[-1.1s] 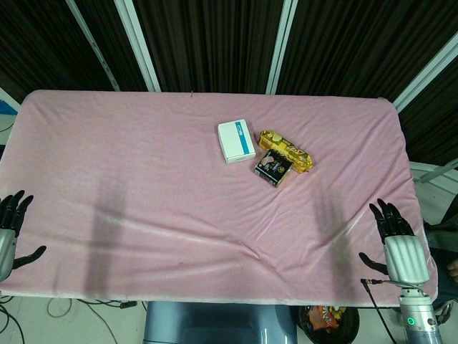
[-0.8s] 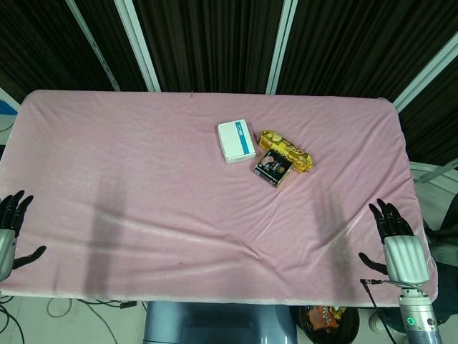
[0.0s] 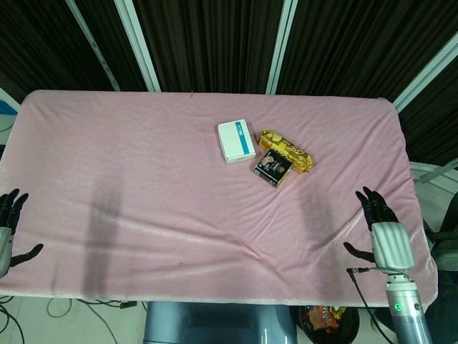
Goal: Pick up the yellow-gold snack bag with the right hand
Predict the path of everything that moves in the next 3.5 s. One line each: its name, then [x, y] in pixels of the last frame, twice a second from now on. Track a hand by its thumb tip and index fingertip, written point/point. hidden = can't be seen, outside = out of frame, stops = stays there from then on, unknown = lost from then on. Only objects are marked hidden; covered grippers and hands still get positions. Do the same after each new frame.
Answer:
yellow-gold snack bag: [286, 150] [286, 150] [286, 150] [285, 150] [285, 151] [285, 149] [282, 140] [283, 161]
right robot hand: [344, 243]/[356, 191] [309, 196]/[319, 145] [293, 168]/[302, 122] [290, 163]/[298, 122] [290, 164]/[296, 133] [289, 160]/[294, 143] [284, 152]/[291, 136] [287, 173]/[293, 154]

